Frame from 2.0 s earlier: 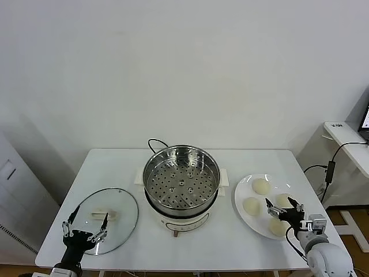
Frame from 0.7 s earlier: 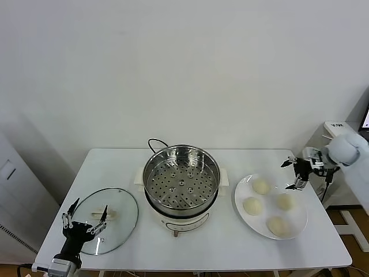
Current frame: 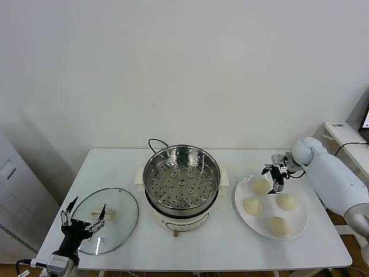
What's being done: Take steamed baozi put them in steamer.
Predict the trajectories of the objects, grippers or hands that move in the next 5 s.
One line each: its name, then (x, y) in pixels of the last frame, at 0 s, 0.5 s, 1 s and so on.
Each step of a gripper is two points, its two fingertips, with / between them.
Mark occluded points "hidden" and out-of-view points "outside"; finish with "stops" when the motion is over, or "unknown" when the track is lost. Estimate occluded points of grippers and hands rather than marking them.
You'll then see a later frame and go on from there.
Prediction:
white steamed bun: (261, 186) (261, 186) (258, 176) (223, 140) (208, 150) (193, 160) (182, 168) stops
robot's left gripper: (78, 196)/(104, 203) (77, 197)/(104, 204) (72, 196)/(100, 203) (68, 193)/(97, 200) (65, 193)/(94, 199) (66, 193)/(95, 200) (66, 194)/(95, 200) (66, 191)/(95, 197) (67, 192)/(96, 198) (66, 194)/(96, 201) (65, 196)/(94, 202)
robot's right gripper: (264, 177)/(269, 196) (263, 180)/(267, 193) (253, 161)/(256, 169) (210, 138)/(216, 146) (183, 158)/(193, 162) (172, 164)/(190, 170) (180, 143)/(198, 156) (238, 150)/(247, 169) (254, 185)/(262, 205) (253, 197)/(260, 217) (253, 202)/(257, 213)

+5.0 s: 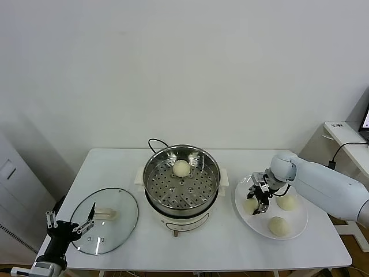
white steamed bun: (252, 206) (250, 183) (213, 163) (170, 176) (159, 184) stops
robot's left gripper: (65, 196)/(94, 202) (63, 194)/(92, 200) (64, 192)/(93, 198) (63, 192)/(93, 198) (63, 192)/(93, 198) (63, 191)/(93, 197) (65, 190)/(95, 196) (68, 188)/(98, 194) (68, 190)/(97, 197) (66, 194)/(96, 200) (66, 193)/(96, 199)
robot's right gripper: (253, 202)/(257, 213) (246, 171)/(248, 178) (201, 162)/(203, 170) (165, 179)/(166, 188) (160, 177)/(161, 194) (176, 158)/(178, 180) (230, 144)/(236, 164) (274, 174)/(283, 195) (282, 205)/(294, 226) (277, 214)/(289, 235) (280, 221)/(287, 234)

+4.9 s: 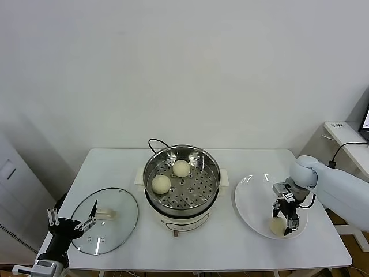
white steamed bun: (278, 226) (250, 204) (221, 181) (196, 168) (187, 191) (185, 198) stops
robot's left gripper: (66, 193)/(96, 199) (64, 191)/(94, 197) (64, 188)/(94, 194) (61, 189)/(91, 194) (62, 189)/(93, 194) (62, 190)/(93, 194) (60, 190)/(92, 194) (62, 186)/(94, 191) (63, 189)/(94, 194) (60, 192)/(91, 197) (59, 192)/(91, 198)
robot's right gripper: (279, 221)/(288, 235) (274, 204)/(279, 212) (231, 148)/(237, 156) (187, 172)/(197, 176) (181, 195)/(192, 195) (176, 197)/(197, 197) (196, 150)/(214, 165) (256, 152)/(265, 171) (284, 180)/(292, 200) (288, 190)/(294, 210) (290, 197)/(294, 209)

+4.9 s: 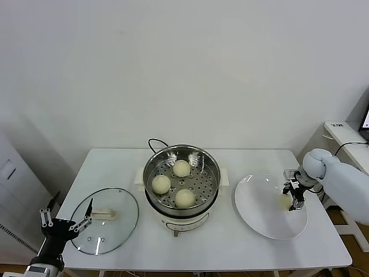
white steamed bun: (286, 201) (264, 175) (235, 149) (209, 163) (202, 176) stops
robot's left gripper: (59, 192)/(91, 198) (59, 190)/(91, 196) (59, 188)/(90, 194) (60, 187)/(92, 193) (59, 189)/(91, 194) (60, 188)/(91, 194) (60, 186)/(92, 191) (59, 189)/(91, 193) (60, 193)/(91, 199) (71, 200)/(93, 212) (89, 209)/(100, 224)
robot's right gripper: (289, 196)/(294, 210) (280, 188)/(282, 195) (230, 145)/(231, 152) (207, 164)/(209, 171) (206, 172)/(208, 184) (204, 160)/(206, 180) (206, 120)/(196, 137) (253, 126)/(234, 131) (277, 181)/(257, 180) (295, 207)/(272, 205) (307, 219)/(283, 216)

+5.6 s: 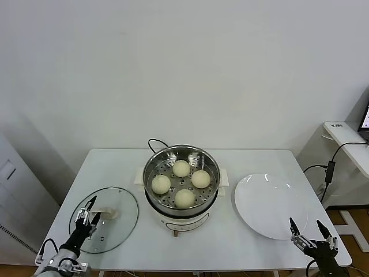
glass lid with cream handle: (104, 220) (104, 220) (101, 215) (85, 196) (115, 178) (158, 174) (175, 176) (182, 176) stops
robot's left gripper: (96, 196)/(101, 210) (98, 192)/(103, 205) (99, 192)/(102, 197) (79, 177)/(80, 178) (109, 151)/(110, 152) (158, 150)/(159, 151) (179, 152)/(180, 153) (181, 151)/(181, 152) (181, 151)/(182, 158) (170, 149)/(178, 166) (131, 150)/(150, 166)
robot's right gripper: (316, 225)/(290, 221) (318, 226)/(292, 222) (321, 227)/(295, 224) (321, 229)/(294, 225) (323, 240)/(296, 237) (328, 247)/(301, 243) (330, 248)/(303, 244) (330, 249)/(303, 244) (329, 246)/(302, 241) (321, 241)/(296, 237) (307, 207)/(283, 205)

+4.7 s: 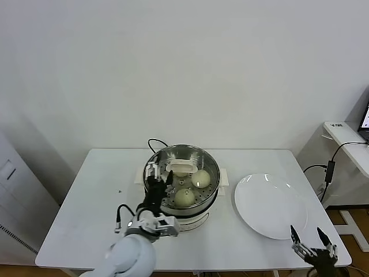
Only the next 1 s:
robot's left gripper: (160, 150)/(172, 169) (116, 149)/(139, 162) (89, 163)/(117, 169)
robot's right gripper: (316, 232)/(291, 229) (301, 195)/(277, 194) (285, 189)/(262, 188)

